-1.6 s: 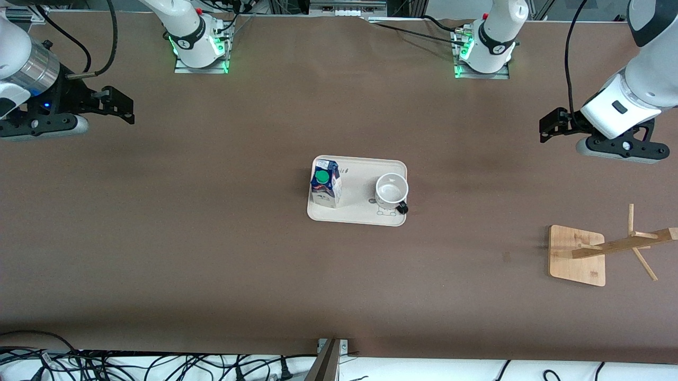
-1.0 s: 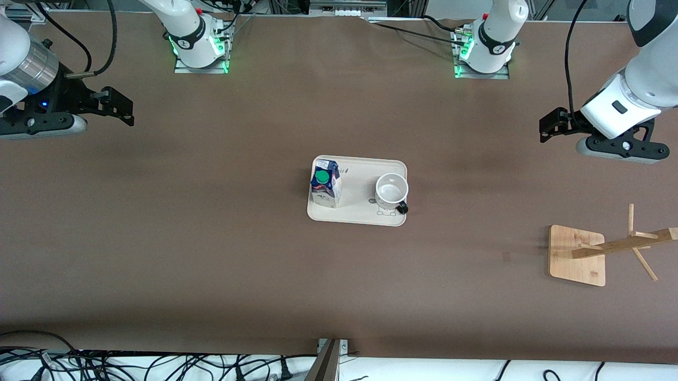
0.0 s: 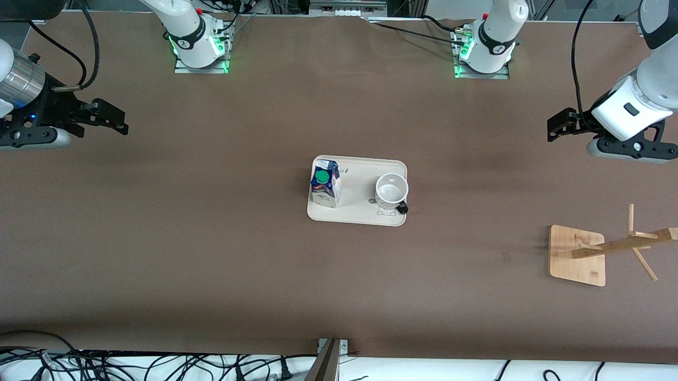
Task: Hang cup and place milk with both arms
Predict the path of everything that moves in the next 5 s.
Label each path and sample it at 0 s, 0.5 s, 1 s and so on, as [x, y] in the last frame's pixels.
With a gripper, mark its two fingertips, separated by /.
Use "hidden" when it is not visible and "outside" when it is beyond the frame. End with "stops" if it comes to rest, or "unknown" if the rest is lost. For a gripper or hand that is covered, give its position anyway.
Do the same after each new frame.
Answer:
blue and white milk carton: [325, 183] [325, 183] [325, 183] [325, 183] [325, 183] [325, 183] [325, 183] [325, 183] [294, 188] [236, 193] [205, 193]
robot's right gripper: [85, 133]/[125, 131] [125, 131]/[162, 125] [201, 154]/[235, 154] [284, 156]/[317, 160] [305, 164]/[336, 170] [308, 169]/[338, 175] [312, 172]/[334, 177] [315, 175]/[332, 179] [288, 175]/[306, 177] [217, 189]/[237, 189] [168, 186]/[186, 185]

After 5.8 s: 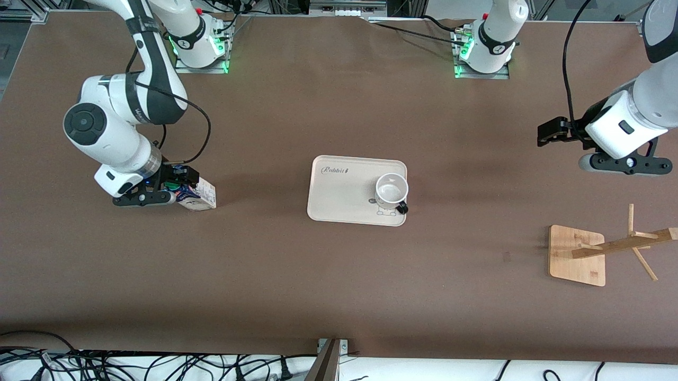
white smiley mug with black handle: [392, 193] [392, 193] [392, 193] [392, 193] [392, 193] [392, 193] [392, 193] [392, 193] [397, 194] [416, 200] [435, 205]
robot's left gripper: [540, 142]/[582, 145] [536, 141]/[577, 145] [530, 143]/[572, 144] [517, 154]/[559, 152] [432, 174]/[467, 161] [374, 192]/[403, 180] [368, 200]/[394, 186] [368, 202]/[393, 190] [373, 200]/[384, 195] [378, 198]/[380, 198] [405, 201]/[407, 200]
robot's right gripper: [159, 186]/[192, 184] [138, 180]/[175, 177] [109, 168]/[150, 166] [93, 151]/[137, 149] [87, 126]/[128, 123] [92, 126]/[134, 122] [84, 131]/[127, 128] [82, 131]/[125, 129] [77, 132]/[120, 130] [74, 132]/[116, 131] [72, 132]/[114, 131]

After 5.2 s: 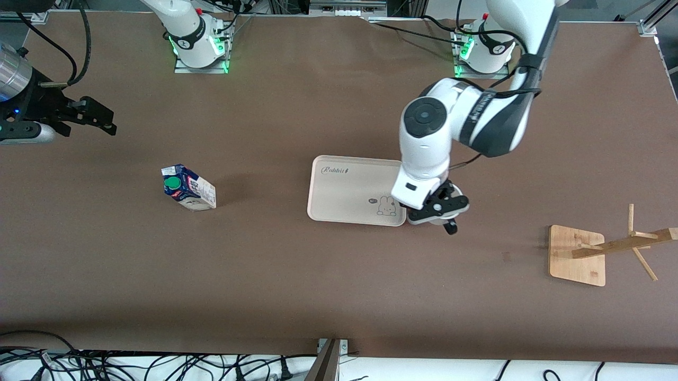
white smiley mug with black handle: [443, 207] [512, 231] [572, 234] [596, 221] [596, 214] [595, 212] [592, 212] [592, 212] [597, 214] [604, 215] [617, 214]
robot's left gripper: [423, 208]/[426, 207] [494, 228]/[497, 228] [562, 231]/[566, 231] [584, 208]/[587, 208] [589, 205]/[592, 205] [586, 205]/[589, 205] [582, 205]/[585, 205] [582, 205]/[585, 205] [588, 205]/[591, 205] [597, 205]/[600, 206] [606, 206]/[609, 206]

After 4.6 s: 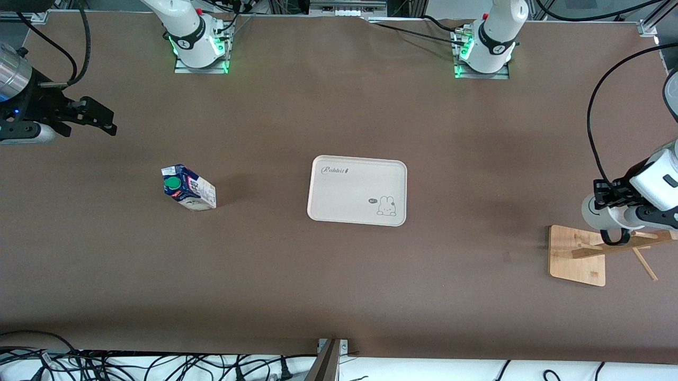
white smiley mug with black handle: [606, 215] [620, 214] [632, 240] [632, 251] [620, 234] [621, 239] [622, 244] [621, 241] stops
robot's left gripper: [597, 206]/[600, 206] [610, 206]/[613, 206] [620, 206]/[624, 207] [595, 205]/[626, 211] [571, 202]/[613, 210] [556, 198]/[599, 208] [551, 171]/[592, 176] [547, 142]/[588, 146] [557, 136]/[601, 142] stops
robot's right gripper: [71, 133]/[113, 132] [73, 133]/[114, 132] [74, 133]/[116, 131] [78, 133]/[119, 131] [83, 133]/[124, 131] stops

